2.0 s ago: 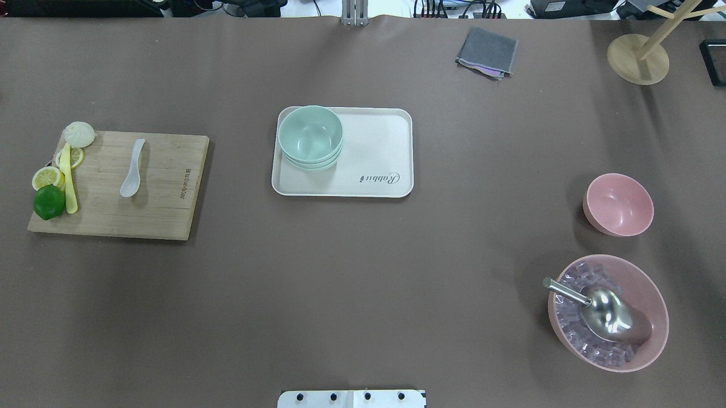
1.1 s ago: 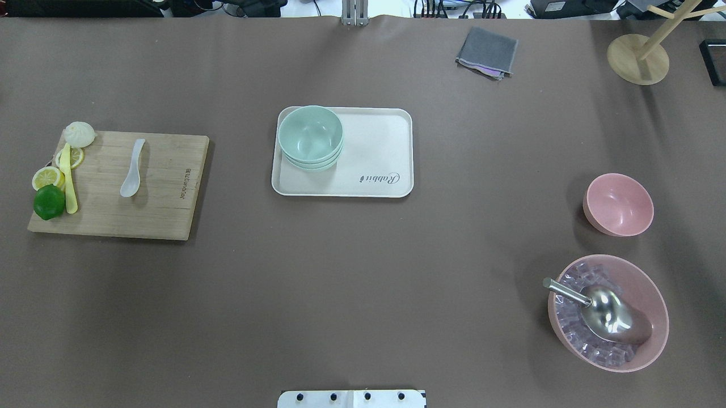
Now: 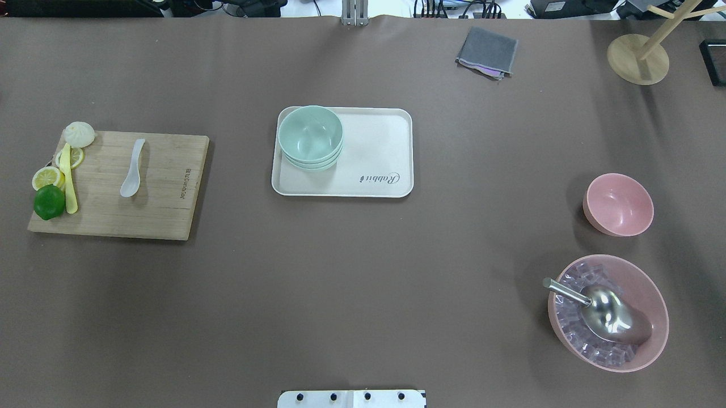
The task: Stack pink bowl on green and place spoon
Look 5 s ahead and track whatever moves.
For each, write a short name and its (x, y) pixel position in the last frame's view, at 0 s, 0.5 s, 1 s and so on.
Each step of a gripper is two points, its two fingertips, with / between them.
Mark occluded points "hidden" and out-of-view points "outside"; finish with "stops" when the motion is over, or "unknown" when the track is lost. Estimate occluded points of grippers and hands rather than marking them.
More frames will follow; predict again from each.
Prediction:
robot's right gripper: outside outside outside outside outside outside (684, 143)/(724, 143) (651, 182)/(687, 182) (630, 204)/(665, 203) (631, 210)/(649, 209) (638, 209)/(640, 209)

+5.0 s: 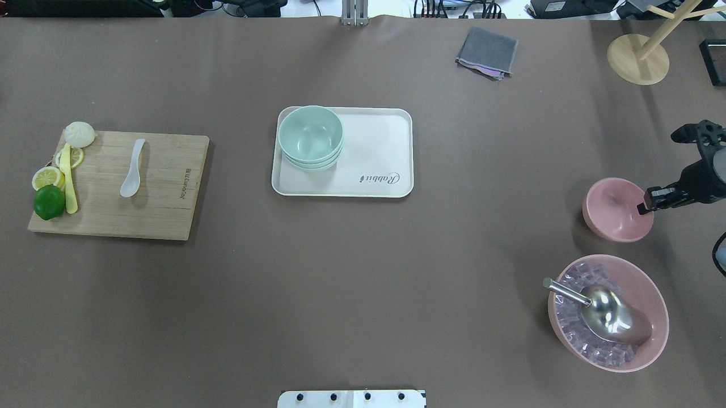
small pink bowl: (618, 210) (588, 171) (561, 136) (541, 108) (520, 88) (506, 79) (503, 78) (497, 76) (461, 70) (383, 78) (350, 86)
white soup spoon: (133, 170) (133, 170) (133, 170) (133, 170) (133, 170) (133, 170) (132, 170) (129, 169) (128, 156) (126, 146) (126, 144)
robot's left gripper: outside outside/(10, 92) (42, 108)/(83, 110) (93, 131)/(133, 132) (108, 149)/(148, 150) (115, 157)/(149, 160) (129, 159)/(141, 160) (135, 157)/(142, 158) (130, 142)/(137, 142) (128, 134)/(135, 134) (128, 132)/(135, 132)
robot's right gripper: (638, 209)/(640, 209) (611, 179)/(613, 180) (579, 144)/(581, 145) (561, 118)/(563, 119) (541, 101)/(542, 102) (529, 97)/(530, 98) (526, 96)/(527, 97) (519, 91)/(521, 92) (474, 91)/(475, 93) (409, 96)/(411, 97) (377, 108)/(379, 109)

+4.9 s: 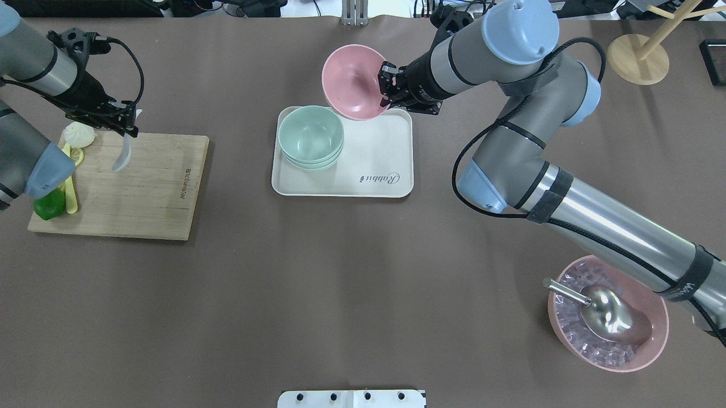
small pink bowl: (356, 83) (335, 94) (326, 101) (319, 108) (316, 116) (312, 118) (309, 120) (309, 125) (311, 133) stops
white soup spoon: (126, 144) (126, 144) (126, 144) (126, 144) (125, 145) (125, 145) (125, 145) (125, 145) (125, 145) (158, 128) (204, 112)
robot's left gripper: (128, 133)/(135, 133) (128, 132)/(135, 132) (128, 133)/(135, 133) (128, 133)/(135, 133) (128, 134)/(134, 134) (127, 134)/(134, 134) (127, 134)/(134, 134) (127, 134)/(134, 134) (127, 134)/(134, 134) (137, 127)/(144, 126) (205, 102)/(212, 100)
robot's right gripper: (384, 103)/(386, 104) (364, 116)/(365, 117) (353, 124)/(355, 125) (346, 134)/(348, 135) (344, 140)/(346, 142) (340, 141)/(342, 142) (337, 142)/(339, 143) (335, 145)/(337, 146) (333, 140)/(342, 147) (324, 126)/(356, 151) (331, 110)/(365, 138)

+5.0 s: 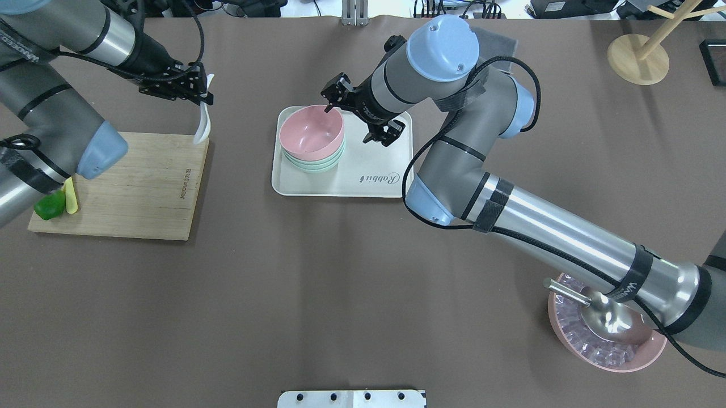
white soup spoon: (204, 112) (261, 111) (304, 114) (307, 123) stops
robot's left gripper: (205, 102)/(212, 100) (281, 93)/(287, 92) (306, 92)/(314, 91) (287, 93)/(323, 91) (160, 63)/(201, 70) (15, 55)/(65, 70) outside outside outside outside outside
robot's right gripper: (331, 110)/(365, 138) (380, 106)/(416, 131) (397, 108)/(434, 130) (420, 99)/(456, 121) (520, 94)/(560, 105) (663, 130)/(707, 120) outside outside outside outside outside

